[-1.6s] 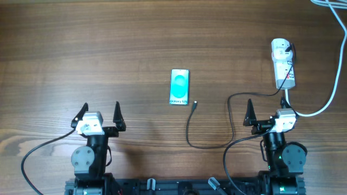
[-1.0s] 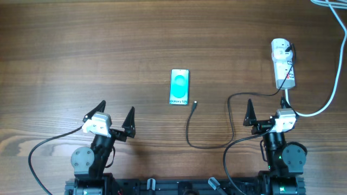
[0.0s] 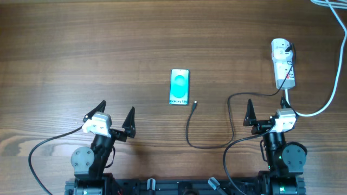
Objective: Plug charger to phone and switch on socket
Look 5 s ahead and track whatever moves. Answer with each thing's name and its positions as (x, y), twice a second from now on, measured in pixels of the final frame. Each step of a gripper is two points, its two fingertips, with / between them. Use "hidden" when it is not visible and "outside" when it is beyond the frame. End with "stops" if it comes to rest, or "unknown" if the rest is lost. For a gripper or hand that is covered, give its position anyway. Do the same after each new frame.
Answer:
robot's left gripper: (106, 102)/(133, 108) (120, 102)/(144, 115) (126, 102)/(147, 125) (120, 82)/(143, 89) (157, 85)/(184, 81) (160, 77)/(189, 75) (170, 76)/(197, 75) (169, 78)/(194, 79) (169, 84)/(193, 84) (169, 82)/(194, 82) (168, 87)/(191, 87)

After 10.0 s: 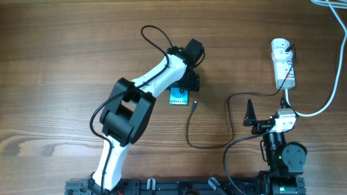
blue-screen Galaxy phone: (179, 87) (180, 89) (181, 90) (184, 93) (200, 97) (218, 97) (220, 87) (209, 76) (194, 66) (179, 60) (174, 58)
robot's left gripper: (171, 88)/(193, 89) (173, 88)/(191, 89) (173, 88)/(191, 89) (175, 92)/(193, 92) (191, 102)/(210, 99) (222, 104)/(235, 95) (219, 92)/(227, 79) (208, 82)/(214, 67) (193, 71)/(196, 55) (179, 68)/(181, 50) (174, 64)/(175, 47)

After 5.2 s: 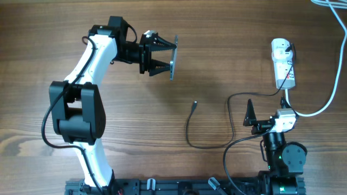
blue-screen Galaxy phone: (173, 57) (173, 61) (173, 64) (174, 66) stops
robot's left gripper: (174, 65)/(175, 48) (173, 70)/(174, 52) (173, 72)/(174, 53) stops

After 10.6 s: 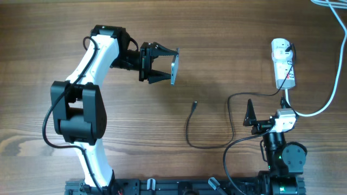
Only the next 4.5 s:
robot's right gripper: (250, 100)/(280, 98) (250, 100)/(280, 98) (250, 100)/(280, 98) (250, 100)/(280, 98) (250, 100)/(280, 98) (240, 103)/(265, 98) (243, 108)/(258, 93) (223, 87)/(237, 77) (178, 96)/(206, 88) (154, 82)/(185, 76)

